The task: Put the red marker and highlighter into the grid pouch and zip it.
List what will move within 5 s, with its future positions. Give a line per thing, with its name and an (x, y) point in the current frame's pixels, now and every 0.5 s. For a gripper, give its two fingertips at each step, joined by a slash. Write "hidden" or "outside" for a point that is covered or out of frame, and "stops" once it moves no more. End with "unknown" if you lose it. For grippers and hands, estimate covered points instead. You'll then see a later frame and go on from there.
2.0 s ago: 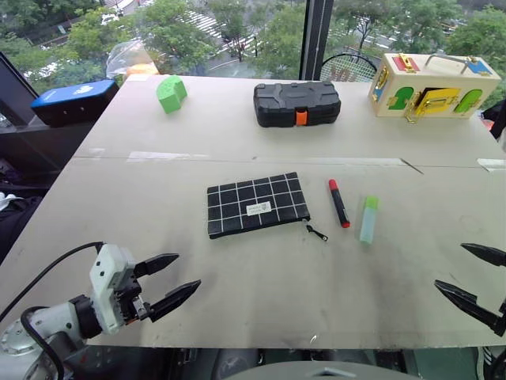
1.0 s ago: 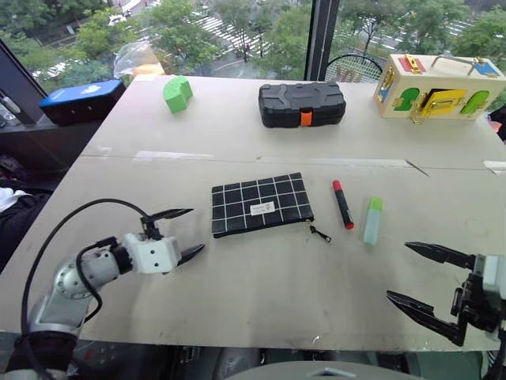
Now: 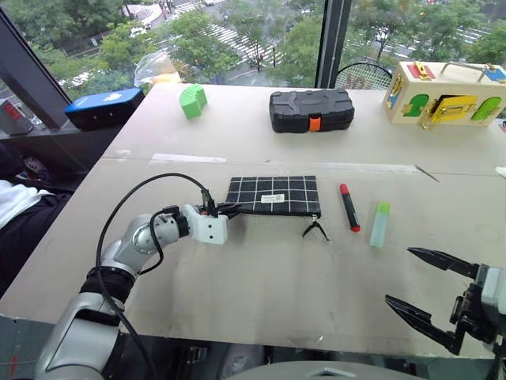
black grid pouch: (273, 196) (285, 192) (289, 187) (289, 185) (292, 181) (289, 179) (289, 179) (289, 179) (289, 181) (284, 181) (280, 177)
red and black marker: (349, 207) (344, 205) (341, 204) (337, 204) (334, 204) hidden hidden (334, 203) stops
green highlighter: (380, 225) hidden hidden hidden (368, 219) (366, 219) (365, 219) (365, 219) (364, 218) hidden hidden
left gripper: (241, 205)/(240, 211) (252, 203)/(253, 207) (257, 201)/(258, 205) (259, 200)/(259, 204) (260, 193)/(261, 196) (266, 185)/(267, 188) (262, 186)/(264, 189) (258, 187)/(260, 189) (262, 188)/(263, 190) (261, 188)/(263, 190) (254, 183)/(256, 186)
right gripper: (406, 249)/(384, 296) (354, 210)/(328, 229) (334, 200)/(316, 209) (330, 197)/(325, 199) (319, 196)/(314, 199) (293, 196)/(289, 199) (297, 197)/(292, 199) (300, 198)/(295, 200) (295, 190)/(288, 194) (304, 193)/(297, 197) (320, 202)/(313, 205)

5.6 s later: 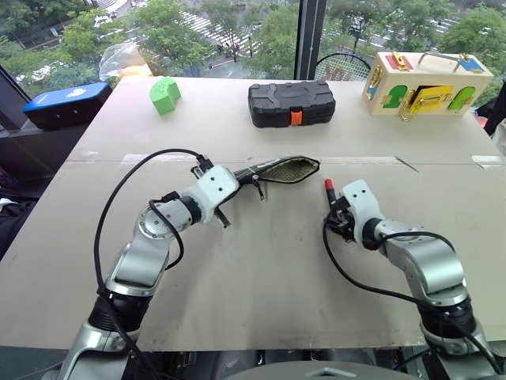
black grid pouch: (275, 172) (279, 173) (290, 180) (290, 177) (288, 176) (289, 177) (293, 180) (297, 188) (296, 187) (294, 179) (296, 180)
red and black marker: (334, 203) (341, 198) (321, 189) hidden hidden hidden hidden hidden hidden hidden hidden
green highlighter: hidden (366, 219) (364, 218) (364, 219) (364, 219) (362, 218) (346, 210) (319, 198) (309, 190) (299, 179) (301, 178)
left gripper: (246, 177)/(247, 180) (250, 180)/(252, 183) (263, 188)/(264, 191) (264, 187)/(265, 189) (260, 182)/(261, 185) (257, 180)/(259, 183) (262, 185)/(263, 188) (271, 196)/(273, 199) (273, 198)/(274, 201) (265, 190)/(267, 193) (263, 187)/(265, 190)
right gripper: (338, 213)/(332, 215) (350, 203)/(346, 208) (335, 193)/(332, 199) (339, 200)/(330, 204) (357, 217)/(341, 219) (366, 226)/(354, 229) (361, 221)/(353, 228) (332, 204)/(327, 212) (319, 188)/(310, 201) (317, 174)/(298, 203) (288, 191)/(263, 203)

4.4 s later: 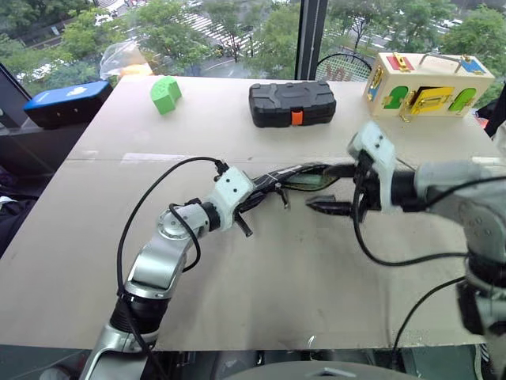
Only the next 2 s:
right gripper: (323, 171)/(305, 203) (294, 187)/(270, 203) (269, 186)/(259, 194) (274, 187)/(270, 190) (286, 185)/(282, 188)

